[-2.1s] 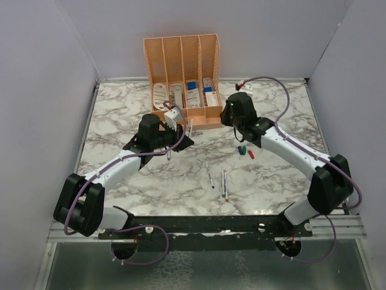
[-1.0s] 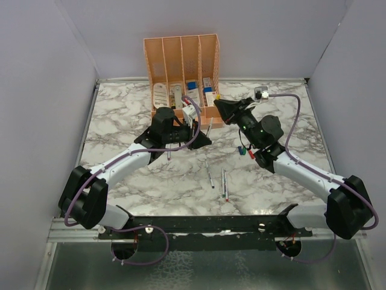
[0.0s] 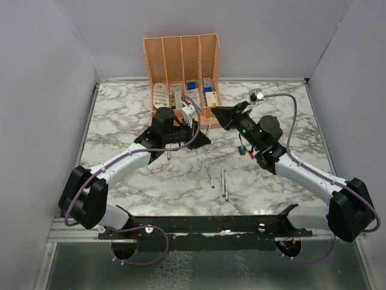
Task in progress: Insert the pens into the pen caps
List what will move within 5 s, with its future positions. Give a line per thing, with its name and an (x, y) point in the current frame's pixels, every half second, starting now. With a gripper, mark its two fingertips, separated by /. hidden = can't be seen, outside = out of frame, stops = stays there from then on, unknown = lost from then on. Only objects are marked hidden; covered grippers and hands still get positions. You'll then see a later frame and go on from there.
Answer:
white pen with yellow end: (208, 130) (208, 130) (208, 130) (208, 130) (207, 129) (203, 125) (199, 121) (194, 122) (188, 125) (184, 130) (183, 132)
yellow pen cap: (213, 106) (213, 108) (213, 108) (213, 109) (211, 110) (207, 108) (201, 105) (195, 106) (189, 109) (185, 115) (184, 117)
robot's left gripper: (210, 140)/(211, 141) (210, 140)/(211, 141) (210, 140)/(211, 141) (210, 140)/(211, 141) (210, 137)/(211, 138) (208, 131)/(209, 132) (202, 127)/(204, 128) (196, 127)/(197, 128) (191, 131)/(193, 131) (187, 139)/(188, 139) (186, 142)/(187, 143)
robot's right gripper: (212, 108)/(213, 108) (211, 109)/(213, 109) (211, 110)/(212, 109) (212, 112)/(213, 111) (211, 113)/(212, 112) (205, 110)/(207, 110) (199, 109)/(200, 108) (192, 111)/(193, 110) (186, 121)/(189, 120) (185, 122)/(191, 120) (187, 126)/(187, 125)

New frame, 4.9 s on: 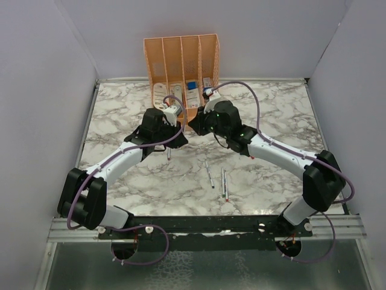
white pen with yellow end: (183, 132) (182, 135) (179, 140) (177, 145) (176, 148) (183, 151) (186, 152) stops
yellow pen cap: (185, 117) (182, 121) (180, 125) (178, 130) (177, 135) (187, 140) (191, 142) (191, 142) (191, 142) hidden hidden
robot's left gripper: (186, 141)/(187, 141) (185, 144)/(186, 145) (179, 151)/(180, 151) (178, 152)/(179, 152) (176, 155)/(178, 155) (176, 154)/(179, 154) (177, 150)/(183, 149) (182, 147)/(189, 148) (183, 148)/(190, 149) (183, 148)/(189, 150) (189, 150)/(189, 150)
robot's right gripper: (188, 124)/(189, 124) (184, 131)/(185, 131) (182, 128)/(182, 128) (182, 128)/(182, 128) (182, 128)/(183, 128) (183, 128)/(183, 128) (183, 128)/(183, 127) (187, 127)/(187, 126) (191, 123)/(191, 123) (196, 122)/(197, 122) (203, 123)/(204, 122)

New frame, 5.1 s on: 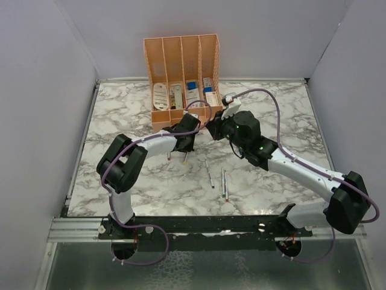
white pen with yellow end: (188, 152) (184, 152) (179, 152) (176, 152) (173, 151) stops
white pen with blue end: (210, 174) (210, 174) (210, 174) (210, 174) (210, 174) (210, 174) (210, 174) (210, 174) (209, 174) (214, 151) (219, 126)
robot's left gripper: (188, 150)/(189, 150) (185, 149)/(185, 149) (177, 148)/(178, 148) (173, 147)/(176, 148) (172, 149)/(176, 150) (178, 133)/(184, 134) (171, 126)/(177, 126) (174, 127)/(180, 128) (172, 128)/(178, 129) (171, 127)/(177, 128) (189, 126)/(194, 128)
robot's right gripper: (205, 123)/(205, 123) (205, 124)/(206, 124) (205, 125)/(205, 124) (204, 125)/(204, 125) (205, 126)/(206, 126) (212, 153)/(213, 152) (204, 174)/(211, 170) (202, 171)/(209, 167) (205, 171)/(206, 170) (209, 149)/(210, 149) (219, 115)/(220, 115)

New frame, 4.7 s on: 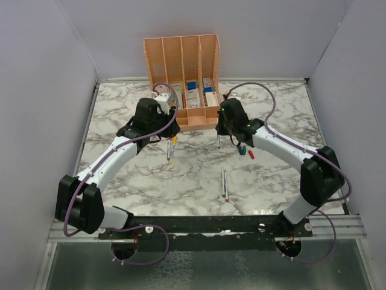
white pen with blue end: (218, 134) (219, 121) (214, 119) (213, 119) (213, 118) (208, 122) (205, 128) (205, 132) (206, 134) stops
robot's left gripper: (174, 127)/(180, 129) (198, 125)/(202, 127) (213, 124)/(216, 128) (216, 125)/(218, 128) (216, 126)/(217, 126) (210, 131)/(211, 131) (207, 139)/(207, 139) (207, 142)/(208, 142) (208, 144)/(208, 144) stops
robot's right gripper: (216, 128)/(217, 128) (219, 115)/(220, 115) (215, 112)/(215, 112) (213, 112)/(214, 112) (213, 112)/(214, 112) (226, 110)/(233, 110) (235, 138)/(241, 138) (232, 139)/(239, 139) (234, 142)/(242, 142) stops

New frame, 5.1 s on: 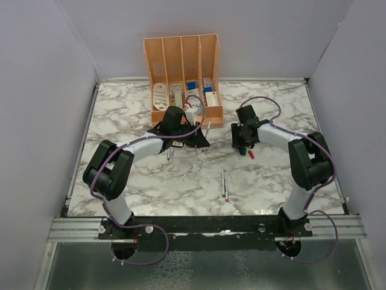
white pen with blue end: (207, 135) (207, 134) (207, 134) (207, 134) (207, 134) (207, 134) (209, 134) (214, 135) (219, 131) (220, 128) (221, 127)
blue pen cap: (241, 151) (241, 151) (241, 152) (242, 152) (241, 151) (240, 150) (237, 139) (230, 110) (228, 103) stops
robot's left gripper: (209, 144)/(209, 145) (209, 143)/(210, 143) (209, 143)/(210, 143) (209, 143)/(210, 143) (209, 143)/(210, 144) (210, 143)/(210, 143) (209, 144)/(210, 144) (216, 146)/(216, 146) (221, 139)/(222, 140) (223, 137)/(223, 138) (223, 137)/(223, 137)
robot's right gripper: (234, 146)/(241, 146) (234, 148)/(241, 147) (237, 151)/(243, 151) (240, 151)/(243, 151) (240, 151)/(241, 151) (239, 150)/(241, 150) (236, 140)/(237, 140) (229, 110)/(230, 109) (227, 104)/(228, 104) stops

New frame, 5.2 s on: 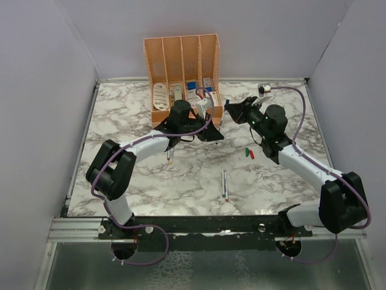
white pen with blue end: (221, 127) (221, 127) (221, 128) (221, 129) (219, 128) (217, 127) (213, 124) (208, 121) (196, 123) (184, 137) (181, 149)
blue pen cap: (227, 104) (226, 104) (226, 105) (225, 107) (223, 109) (220, 111) (215, 109) (209, 106) (196, 109) (186, 121) hidden
robot's left gripper: (223, 137)/(223, 137) (223, 137)/(223, 137) (223, 137)/(223, 137) (223, 137)/(223, 138) (222, 135)/(222, 136) (220, 134)/(220, 134) (216, 132)/(216, 132) (211, 128)/(211, 128) (202, 129)/(202, 129) (188, 144)/(188, 144) (182, 157)/(183, 157)
robot's right gripper: (226, 105)/(227, 105) (225, 105)/(226, 105) (224, 107)/(225, 107) (224, 109)/(225, 108) (223, 112)/(224, 112) (219, 113)/(220, 112) (213, 114)/(214, 113) (207, 111)/(208, 111) (197, 121)/(202, 119) (196, 119)/(202, 117) (198, 123)/(203, 121)

